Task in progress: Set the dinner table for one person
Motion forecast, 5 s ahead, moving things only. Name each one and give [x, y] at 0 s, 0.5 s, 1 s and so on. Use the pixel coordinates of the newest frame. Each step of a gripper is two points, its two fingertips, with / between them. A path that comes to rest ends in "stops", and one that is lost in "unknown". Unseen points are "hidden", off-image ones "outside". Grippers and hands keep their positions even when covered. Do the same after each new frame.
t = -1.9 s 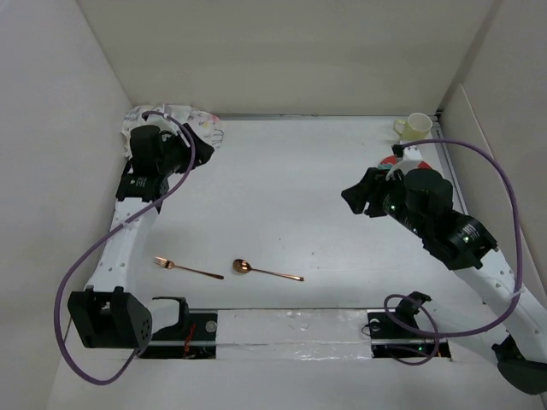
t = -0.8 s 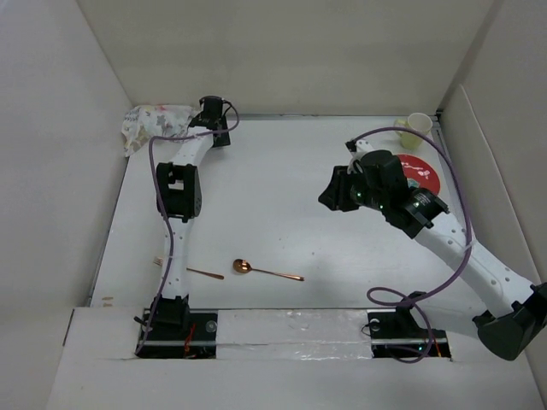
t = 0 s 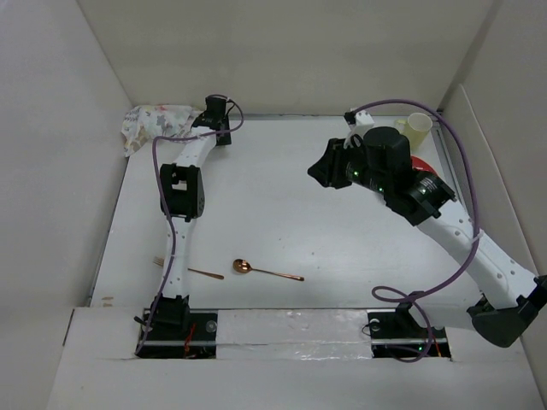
animal-print cloth placemat: [171, 129] [174, 130] [247, 149] [285, 144] [269, 176] [259, 180] [260, 179] [294, 155] [268, 178] [278, 186] [279, 182]
robot's left gripper: [213, 145]/[223, 144] [219, 147]/[221, 147] [293, 149]/[295, 149] [262, 49]/[264, 49] [245, 110]/[247, 109] [237, 126]/[238, 125] [231, 127]/[233, 126] [175, 84]/[178, 83] [152, 103]/[155, 102] [210, 132]/[212, 131] [194, 136]/[212, 129]
robot's right gripper: [308, 170]/[314, 169] [322, 164]/[328, 163] [344, 171]/[350, 171] [340, 166]/[365, 169] [313, 217]/[338, 218] [311, 237]/[330, 236] [323, 225]/[323, 225] [397, 148]/[397, 148] [401, 130]/[401, 130] [349, 140]/[349, 140] [338, 130]/[356, 135]

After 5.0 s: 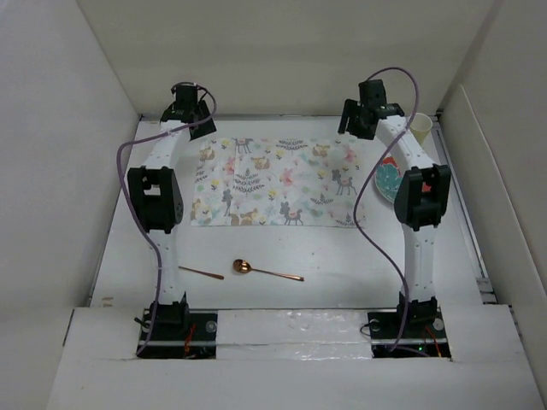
red and teal plate: [408, 180] [408, 180] [408, 180] [408, 180] [404, 174] [394, 166] [276, 163] [273, 168] [274, 179] stops
robot's left gripper: [194, 137]/[211, 131] [202, 205]/[204, 204] [210, 196]/[219, 192] [212, 195]/[221, 192] [212, 190]/[220, 187] [212, 176]/[223, 172] [211, 172]/[222, 168] [207, 171]/[218, 168] [206, 173]/[217, 169] [205, 172]/[211, 170] [201, 175]/[211, 172]
robot's right gripper: [340, 131]/[356, 135] [392, 192]/[399, 198] [423, 200]/[427, 217] [409, 197]/[410, 209] [410, 193]/[410, 193] [398, 186]/[398, 186] [297, 175]/[297, 175] [292, 180]/[292, 180] [291, 188]/[295, 194] [334, 168]/[334, 168] [423, 106]/[433, 117]

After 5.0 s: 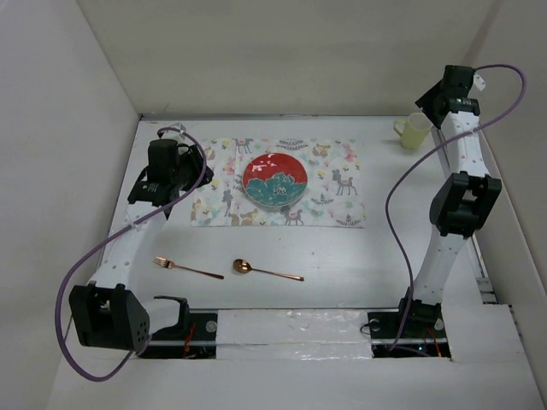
light green mug: [415, 130] [415, 130] [415, 130] [415, 130] [410, 131] [361, 122] [345, 135] [342, 140] [341, 141] [341, 144] [341, 146]
robot's left gripper: [201, 175]/[212, 172] [204, 176]/[214, 173] [206, 177]/[216, 174] [209, 176]/[218, 173] [210, 174]/[220, 171] [212, 174]/[221, 171] [210, 179]/[219, 177] [211, 181]/[220, 178] [211, 184]/[220, 182] [211, 186]/[220, 183] [216, 175]/[218, 174]
robot's right gripper: [423, 107]/[433, 119] [422, 131]/[433, 142] [418, 135]/[425, 145] [427, 119]/[433, 132] [423, 140]/[423, 140] [374, 126]/[374, 126] [355, 138]/[355, 138] [357, 141]/[357, 141] [357, 140]/[357, 140] [350, 140]/[360, 144] [340, 152]/[340, 152]

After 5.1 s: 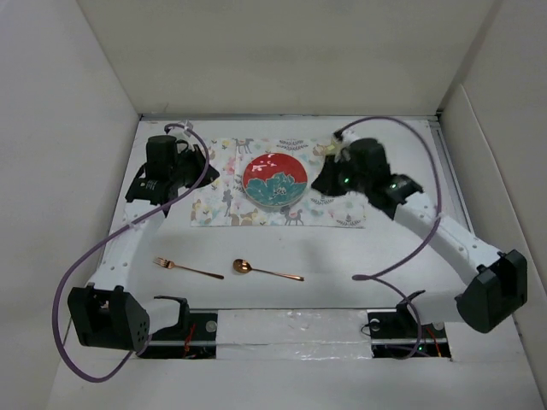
copper spoon: [268, 271] [268, 271] [268, 271] [270, 278] [316, 184] [325, 184] stops
robot's left gripper: [216, 173]/[218, 172] [210, 145]/[220, 142] [207, 147]/[217, 144] [204, 146]/[215, 143] [210, 161]/[220, 158] [212, 165]/[221, 162] [212, 167]/[221, 165] [201, 179]/[208, 175] [194, 245]/[198, 241] [192, 266]/[200, 254] [184, 231]/[186, 227]
robot's right gripper: [312, 186]/[313, 186] [269, 270]/[282, 257] [261, 273]/[268, 264] [265, 270]/[265, 270] [317, 171]/[317, 171] [327, 178]/[327, 178] [323, 178]/[323, 178] [318, 176]/[326, 176] [306, 198]/[306, 198] [316, 216]/[320, 215] [305, 234]/[305, 234]

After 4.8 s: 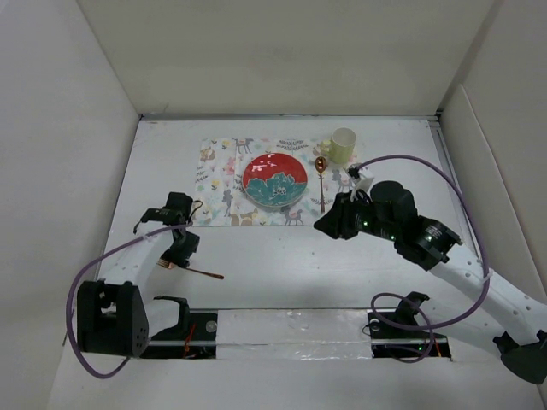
copper fork: [188, 268] [188, 268] [188, 268] [188, 268] [188, 270] [200, 221] [215, 175] [222, 176] [226, 182] stops
robot's left gripper: [187, 264]/[193, 252] [174, 166]/[176, 163] [181, 163]/[194, 156] [190, 169]/[202, 163] [189, 175]/[200, 169] [186, 170]/[197, 165] [194, 186]/[203, 181] [197, 193]/[207, 188] [197, 194]/[207, 189] [196, 195]/[207, 189] [193, 169]/[212, 158]
robot's right gripper: [313, 225]/[318, 223] [260, 271]/[263, 269] [198, 268]/[203, 261] [181, 270]/[187, 261] [187, 271]/[187, 271] [194, 226]/[194, 226] [219, 160]/[219, 160] [224, 174]/[224, 174] [227, 179]/[227, 179] [219, 180]/[229, 183] [248, 111]/[273, 114]

